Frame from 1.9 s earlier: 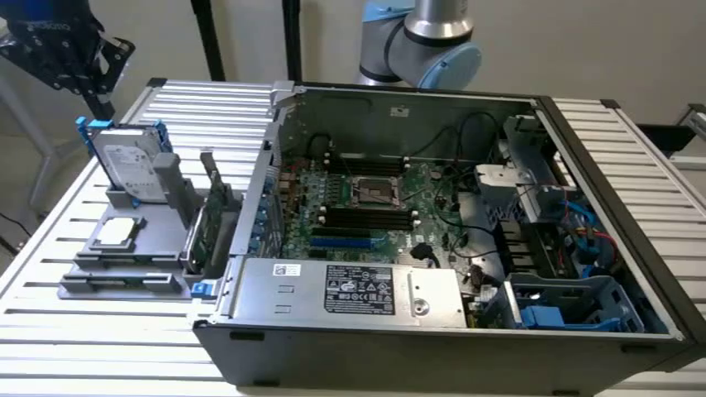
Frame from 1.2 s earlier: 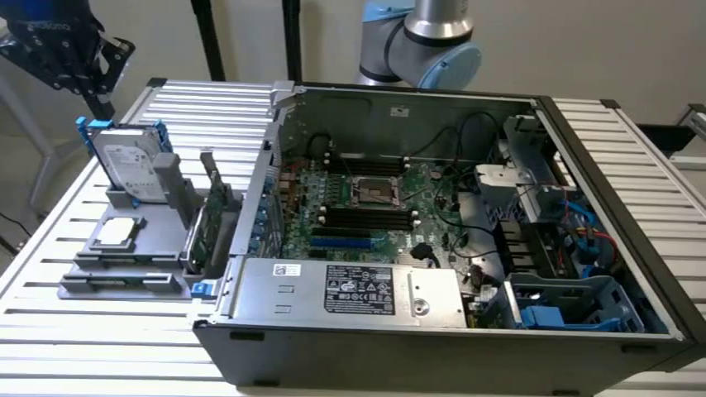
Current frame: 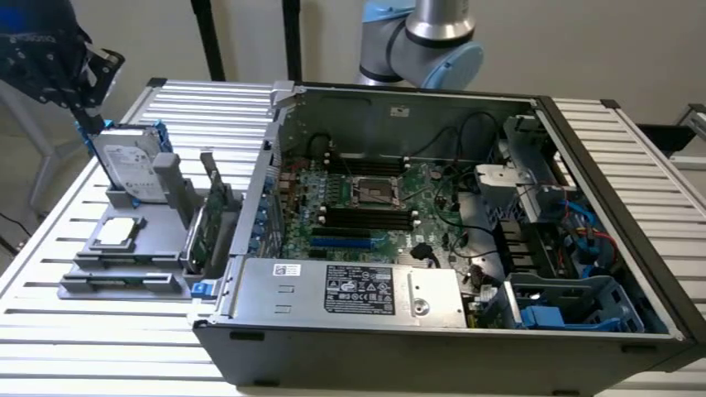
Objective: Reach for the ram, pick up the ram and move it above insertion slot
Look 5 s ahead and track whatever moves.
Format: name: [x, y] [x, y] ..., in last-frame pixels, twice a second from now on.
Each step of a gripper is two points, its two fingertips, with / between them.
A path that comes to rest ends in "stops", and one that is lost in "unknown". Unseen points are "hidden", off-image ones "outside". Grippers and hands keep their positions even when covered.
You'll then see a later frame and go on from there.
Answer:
gripper: [101, 127]/[100, 127] [92, 139]/[91, 139] [82, 152]/[81, 152] [73, 164]/[73, 164] stops

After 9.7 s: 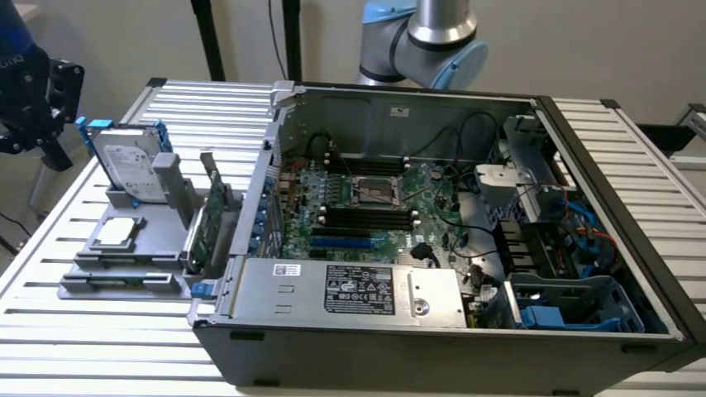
gripper: [65, 166]/[64, 167] [65, 167]/[64, 167] [65, 168]/[64, 168] [65, 169]/[65, 169] [66, 170]/[65, 171] [67, 172]/[66, 172] [68, 173]/[68, 174] [69, 173]/[69, 174] [74, 167]/[66, 184] [78, 171]/[68, 193] [80, 179]/[70, 201]

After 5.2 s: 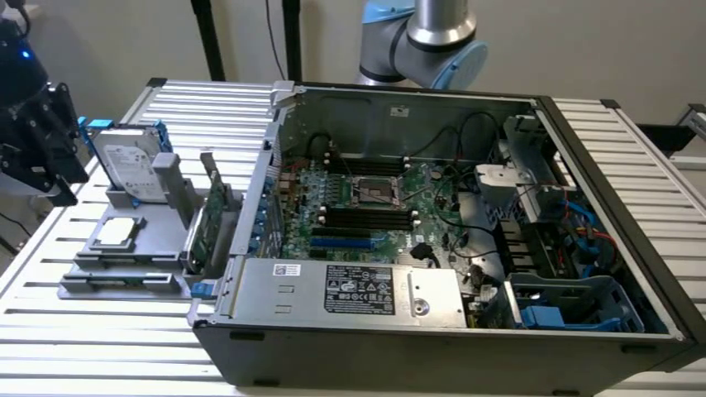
gripper: [81, 182]/[71, 204] [83, 190]/[74, 212] [85, 198]/[76, 221] [88, 205]/[78, 228] [91, 212]/[81, 234] [94, 217]/[84, 240] [97, 223]/[88, 245] [99, 228]/[91, 251] [102, 234]/[93, 256] [105, 239]/[96, 262] [107, 245]/[99, 267]

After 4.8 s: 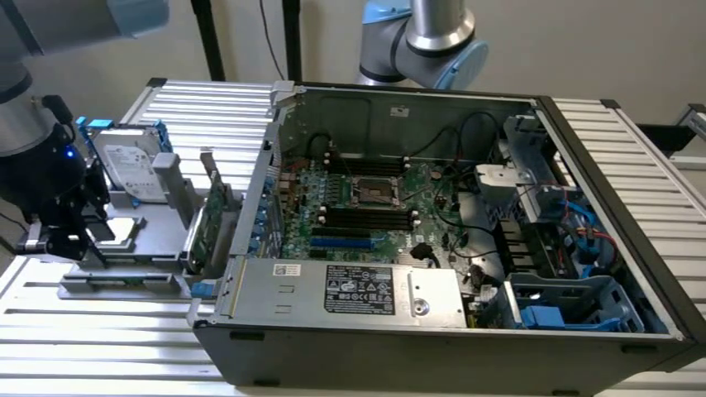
gripper: [106, 242]/[98, 265] [109, 248]/[100, 270] [112, 252]/[103, 275] [115, 257]/[107, 279] [119, 261]/[112, 283] [122, 265]/[115, 288] [125, 268]/[118, 291] [127, 270]/[120, 292] [128, 270]/[121, 293] [130, 267]/[120, 297] [130, 264]/[119, 299]

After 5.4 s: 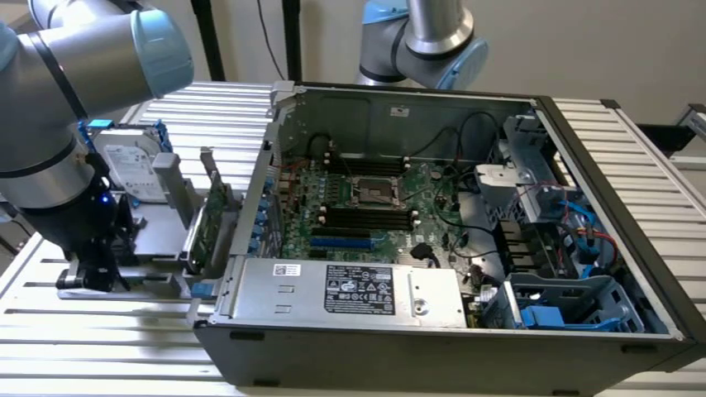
green RAM stick: [118, 281] [118, 281] [117, 281] [117, 280] [115, 275] [111, 268] [106, 259] [99, 250] [98, 239] [101, 227] [104, 215]
gripper: [130, 267]/[120, 297] [128, 274]/[123, 291] [126, 281]/[126, 283] [126, 281]/[126, 283] [124, 278]/[123, 280] [119, 271]/[118, 273] [113, 262]/[112, 264] [106, 252]/[106, 254] [104, 239]/[103, 241] [109, 225]/[108, 227] [114, 211]/[114, 213]

